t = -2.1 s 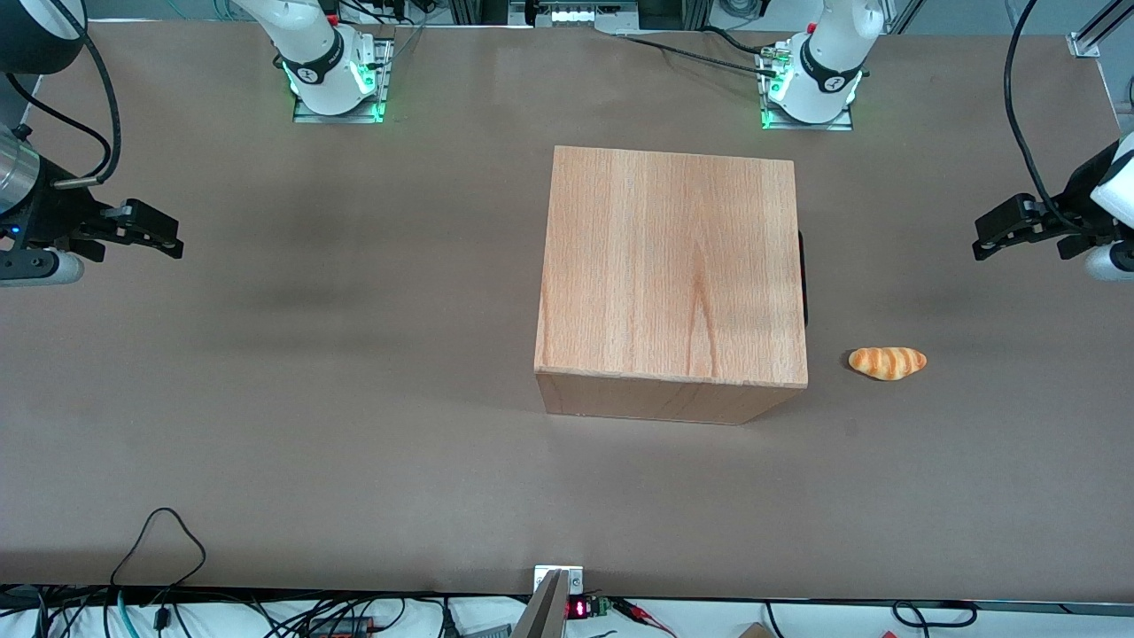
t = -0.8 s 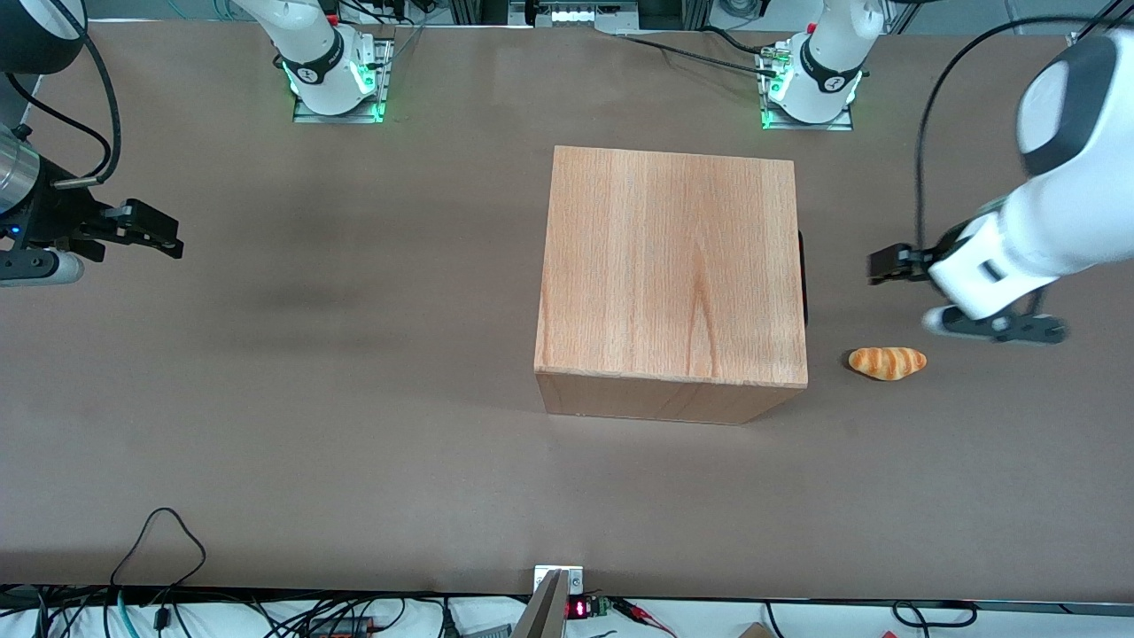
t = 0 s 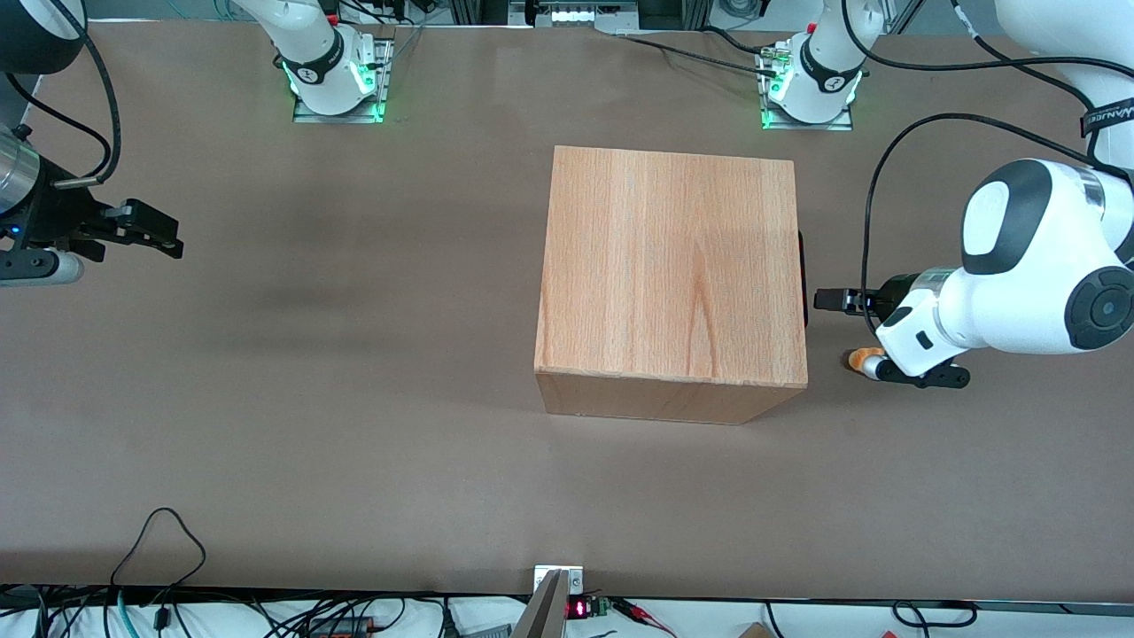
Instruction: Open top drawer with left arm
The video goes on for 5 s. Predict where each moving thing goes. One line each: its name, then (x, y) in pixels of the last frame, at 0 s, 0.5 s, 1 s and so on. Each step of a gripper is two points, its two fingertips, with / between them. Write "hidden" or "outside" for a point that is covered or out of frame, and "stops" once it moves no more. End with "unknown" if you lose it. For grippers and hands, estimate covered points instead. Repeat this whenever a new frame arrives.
wooden top drawer with black handle: (702, 285) (702, 285) (702, 285) (702, 285) (718, 286) (762, 290) (803, 293) (837, 295) (857, 297) (869, 298) (871, 297)
gripper: (818, 301)/(871, 307) (808, 300)/(859, 306) (800, 297)/(850, 302) (796, 297)/(845, 303) (806, 299)/(856, 304) (852, 305)/(902, 307) (897, 316)/(945, 315) (924, 321)/(970, 317) (957, 326)/(1000, 321) (967, 327)/(1009, 320) (966, 329)/(1006, 323)

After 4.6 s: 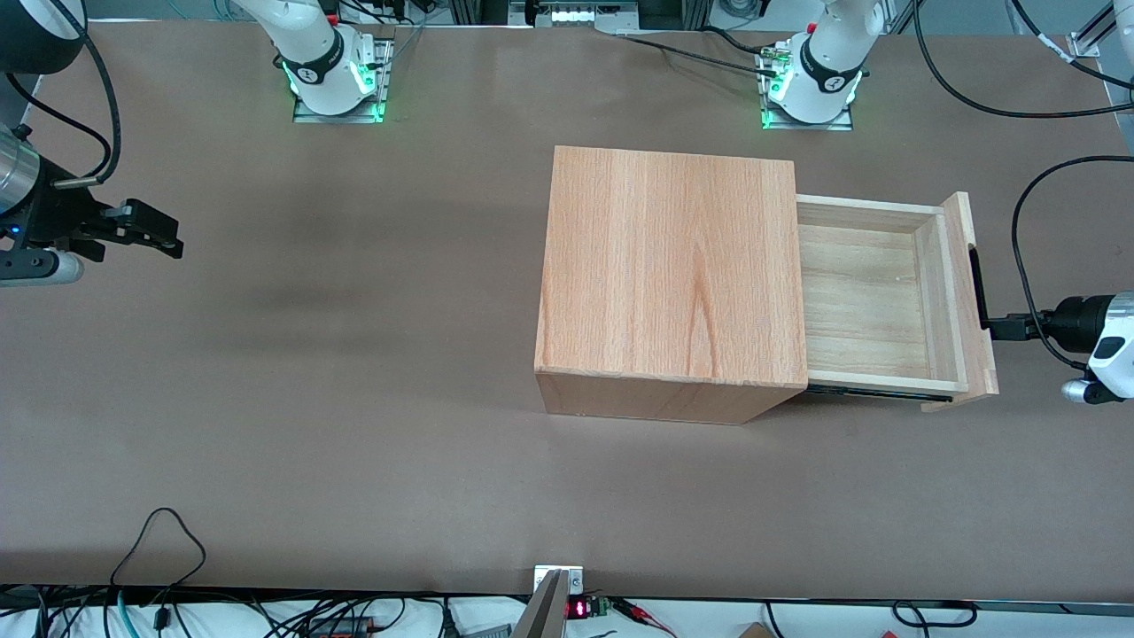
gripper: (966, 327)/(1008, 321) (966, 329)/(1006, 324) (966, 331)/(1005, 325) (973, 333)/(1009, 327) (978, 334)/(1014, 327) (999, 330)/(1036, 325) (1019, 318)/(1057, 315) (1030, 304)/(1073, 300) (1013, 282)/(1070, 281) (974, 259)/(1038, 263) (940, 249)/(1006, 252)

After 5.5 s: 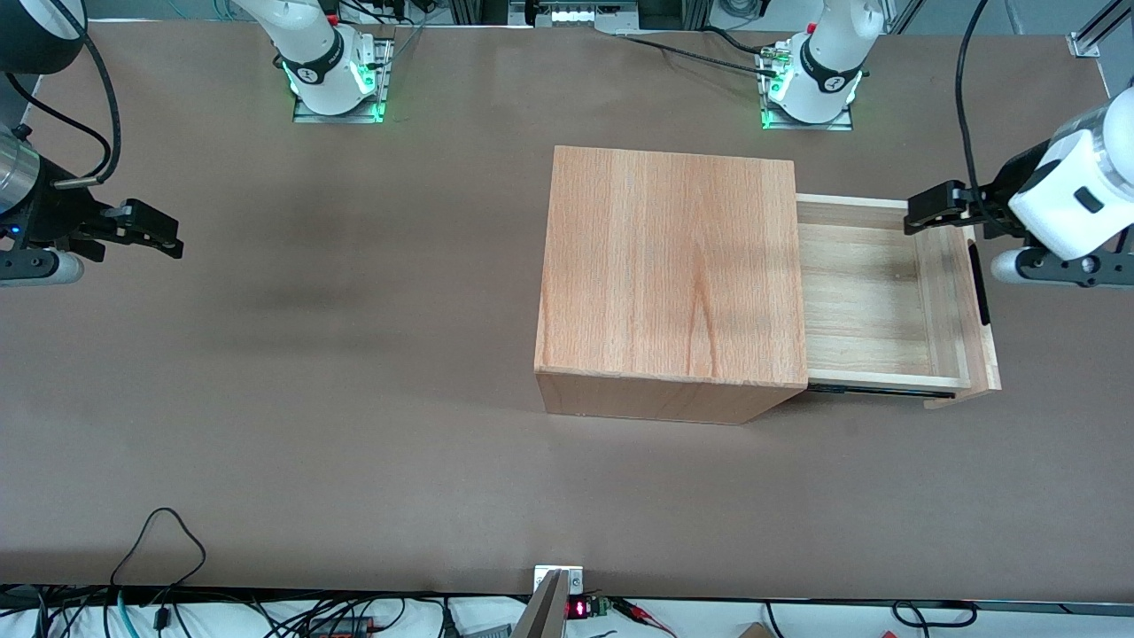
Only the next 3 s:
gripper: (907, 228)/(980, 232) (956, 217)/(1030, 221) (957, 215)/(1030, 218) (956, 214)/(1029, 217) (958, 215)/(1030, 218) (980, 222)/(1053, 222) (961, 230)/(1032, 231)

